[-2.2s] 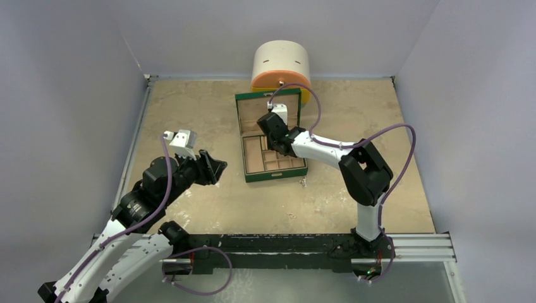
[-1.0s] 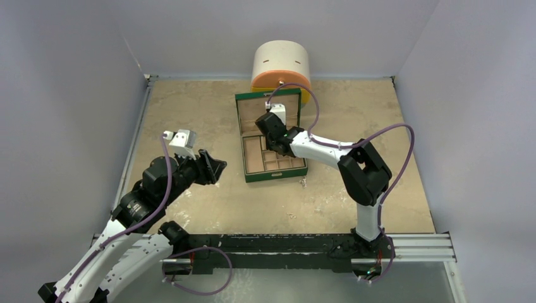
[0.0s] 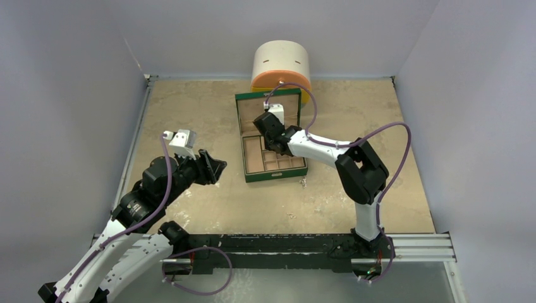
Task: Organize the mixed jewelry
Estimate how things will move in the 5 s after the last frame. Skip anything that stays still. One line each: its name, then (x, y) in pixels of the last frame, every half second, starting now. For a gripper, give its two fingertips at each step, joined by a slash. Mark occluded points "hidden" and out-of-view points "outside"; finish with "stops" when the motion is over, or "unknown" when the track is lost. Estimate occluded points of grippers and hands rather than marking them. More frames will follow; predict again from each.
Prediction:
robot's right gripper: (271, 143)/(273, 143) (263, 139)/(268, 138) (268, 141)/(268, 141) (274, 142)/(274, 142) (275, 142)/(275, 142) (275, 142)/(275, 142) (279, 140)/(279, 140) (297, 155)/(298, 155) (300, 178)/(302, 178) (286, 207)/(290, 206) (286, 216)/(291, 214)

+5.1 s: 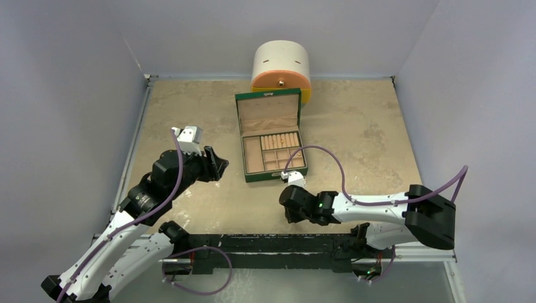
robot's right gripper: (286, 215)/(291, 213) (286, 212)/(290, 210) (288, 213)/(289, 213) (286, 212)/(286, 212) (291, 200)/(291, 200) (289, 178)/(289, 178) (285, 155)/(285, 155) (282, 151)/(282, 151) (282, 153)/(282, 153) (280, 147)/(283, 146) (290, 160)/(293, 160)

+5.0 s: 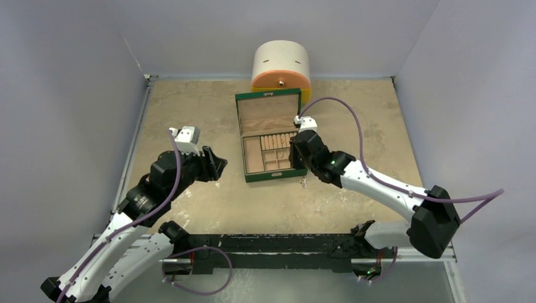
robot's right gripper: (289, 157)/(293, 157) (294, 196)/(297, 195) (292, 213)/(296, 211) (292, 215)/(296, 214) (292, 215)/(295, 214) (293, 215)/(294, 215) (295, 214)/(295, 214) (289, 194)/(289, 194) (287, 160)/(287, 160) (284, 151)/(284, 151) (284, 153)/(284, 153)

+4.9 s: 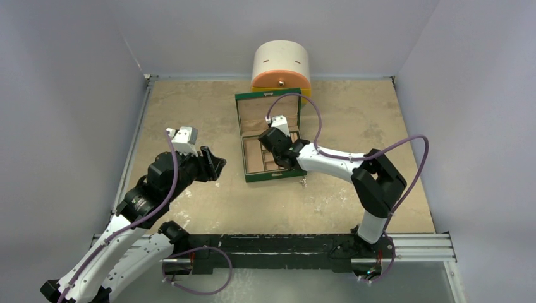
robot's right gripper: (284, 153)/(284, 153) (282, 151)/(284, 151) (295, 160)/(299, 160) (304, 182)/(308, 182) (299, 181)/(303, 180) (298, 180)/(302, 180) (297, 180)/(301, 180) (299, 179)/(299, 179) (299, 177)/(299, 177) (292, 158)/(292, 158) (278, 153)/(278, 153)

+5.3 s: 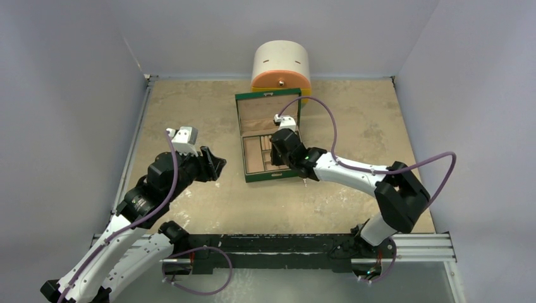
robot's right gripper: (272, 153)/(272, 153) (268, 153)/(268, 153) (267, 152)/(270, 152) (280, 154)/(285, 154) (300, 171)/(307, 171) (306, 183)/(312, 184) (304, 184)/(308, 184) (304, 186)/(307, 186) (304, 185)/(306, 185) (305, 184)/(305, 184) (306, 180)/(306, 180)

